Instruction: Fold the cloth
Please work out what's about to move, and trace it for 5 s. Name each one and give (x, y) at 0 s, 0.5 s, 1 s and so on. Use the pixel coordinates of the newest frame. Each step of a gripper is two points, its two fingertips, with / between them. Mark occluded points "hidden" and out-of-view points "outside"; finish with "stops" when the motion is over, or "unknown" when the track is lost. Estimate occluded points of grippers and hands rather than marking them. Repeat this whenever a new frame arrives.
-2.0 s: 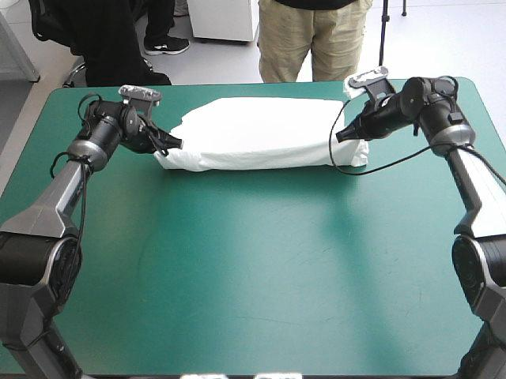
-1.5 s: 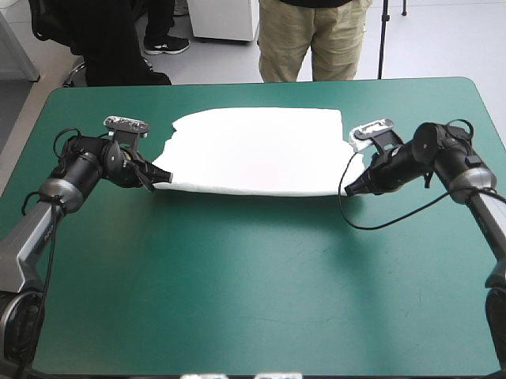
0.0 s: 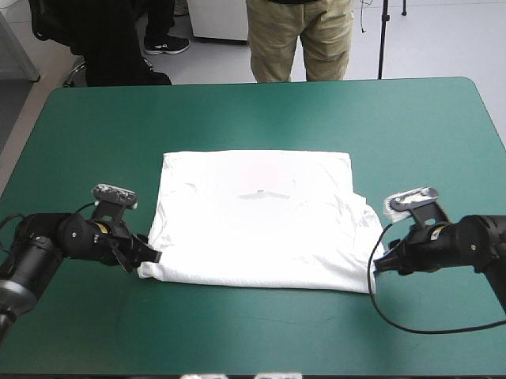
left gripper: (159, 259)/(148, 239) (162, 234)/(158, 219) (162, 235)/(158, 220) (161, 235)/(157, 220) (161, 235)/(157, 220) (161, 238)/(157, 223) (161, 243)/(157, 228) (161, 260)/(152, 245) (158, 278)/(149, 260) (155, 276)/(152, 260) (153, 275)/(151, 270)
right gripper: (376, 269)/(389, 246) (366, 224)/(380, 208) (368, 228)/(376, 214) (364, 215)/(366, 211) (357, 201)/(359, 197) (319, 223)/(321, 219) (301, 238)/(303, 234) (319, 255)/(325, 232) (346, 275)/(353, 249) (353, 287)/(361, 262) (357, 297)/(366, 278)

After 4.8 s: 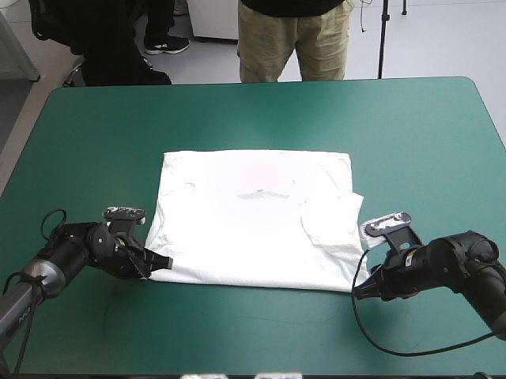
white cloth: (257, 220) (257, 220) (257, 220) (257, 218) (257, 216) (257, 214) (257, 209) (258, 204) stops
left gripper: (153, 275)/(151, 270) (153, 275)/(151, 270) (153, 275)/(151, 270) (154, 253)/(152, 249) (155, 227)/(153, 223) (156, 202)/(155, 198) (164, 193)/(162, 185) (173, 185)/(170, 173) (180, 174)/(176, 157) (232, 186)/(223, 169) (253, 205)/(245, 197)
right gripper: (359, 297)/(368, 276) (354, 296)/(360, 282) (350, 295)/(352, 289) (346, 266)/(348, 262) (343, 231)/(345, 227) (340, 197)/(342, 193) (344, 186)/(349, 178) (348, 175)/(356, 162) (357, 165)/(367, 149) (373, 169)/(384, 152) (366, 175)/(371, 163)

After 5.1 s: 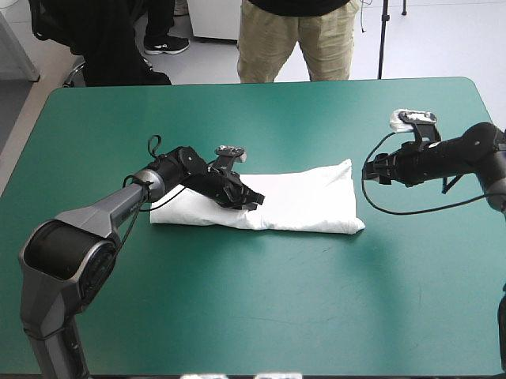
white cloth: (258, 201) (258, 201) (258, 201) (240, 198) (213, 195) (201, 197) (200, 198) (200, 198) (200, 198) (200, 198) (205, 199)
left gripper: (255, 207)/(247, 201) (256, 207)/(249, 201) (256, 207)/(249, 201) (210, 206)/(204, 184) (142, 205)/(138, 159) (140, 211)/(129, 174) (141, 209)/(129, 175) (139, 210)/(127, 177) (143, 210)/(132, 178) stops
right gripper: (364, 176)/(369, 164) (346, 194)/(353, 183) (337, 195)/(343, 194) (286, 184)/(290, 184) (210, 174)/(213, 172) (163, 203)/(167, 201) (148, 195)/(169, 194) (219, 179)/(239, 178) (252, 192)/(266, 191) (239, 195)/(253, 198) (248, 198)/(254, 200)

